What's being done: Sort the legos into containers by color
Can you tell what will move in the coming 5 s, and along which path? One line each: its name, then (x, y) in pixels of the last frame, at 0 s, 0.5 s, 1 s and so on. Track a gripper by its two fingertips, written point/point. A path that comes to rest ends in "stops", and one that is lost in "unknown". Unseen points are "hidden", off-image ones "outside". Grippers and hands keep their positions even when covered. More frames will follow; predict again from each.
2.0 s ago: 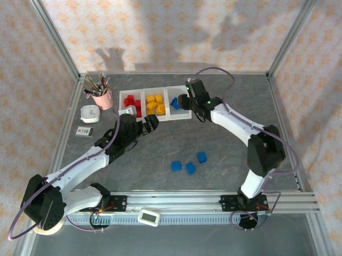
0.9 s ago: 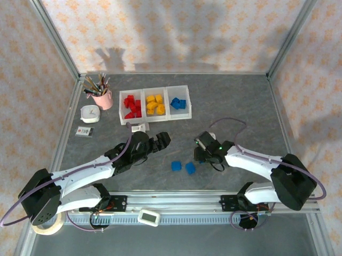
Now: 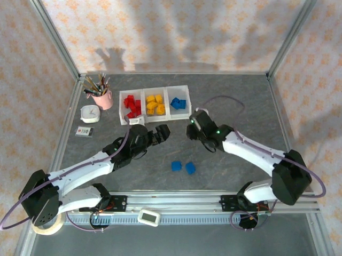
blue lego brick: (190, 168) (190, 168) (190, 168) (190, 168) (190, 168) (190, 168) (190, 168) hidden hidden hidden (178, 101)
robot's left gripper: (152, 133)/(167, 128) (142, 124)/(157, 117) (141, 124)/(157, 117) (143, 124)/(158, 118) (146, 133)/(161, 128) (142, 143)/(157, 137) (141, 145)/(155, 138) (140, 144)/(155, 138) (139, 135)/(154, 129) (136, 126)/(151, 119) (136, 125)/(151, 118)
robot's right gripper: (190, 130)/(196, 130) (178, 99)/(184, 99) (173, 95)/(182, 95) (178, 100)/(188, 100) (179, 124)/(190, 122) (183, 157)/(196, 153) (188, 167)/(198, 165) (188, 166)/(194, 164) (180, 130)/(186, 130) (178, 100)/(184, 100) (174, 93)/(184, 93)

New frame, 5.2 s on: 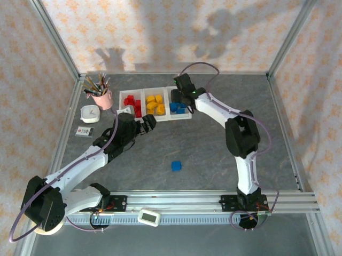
blue lego brick: (176, 166) (176, 166) (176, 166) (176, 166) hidden hidden hidden hidden (172, 101) stops
robot's left gripper: (136, 125)/(152, 118) (138, 129)/(153, 123) (141, 143)/(155, 137) (138, 143)/(151, 136) (137, 145)/(151, 137) (137, 145)/(151, 138) (132, 132)/(148, 124) (130, 125)/(146, 118) (128, 124)/(144, 117) (97, 119)/(114, 109) (90, 131)/(109, 124)
robot's right gripper: (175, 96)/(184, 95) (176, 118)/(187, 117) (175, 148)/(189, 145) (167, 163)/(182, 160) (170, 164)/(182, 163) (172, 162)/(180, 161) (173, 120)/(181, 120) (175, 97)/(182, 97) (171, 89)/(184, 89) (221, 96)/(241, 104) (240, 119)/(257, 128)

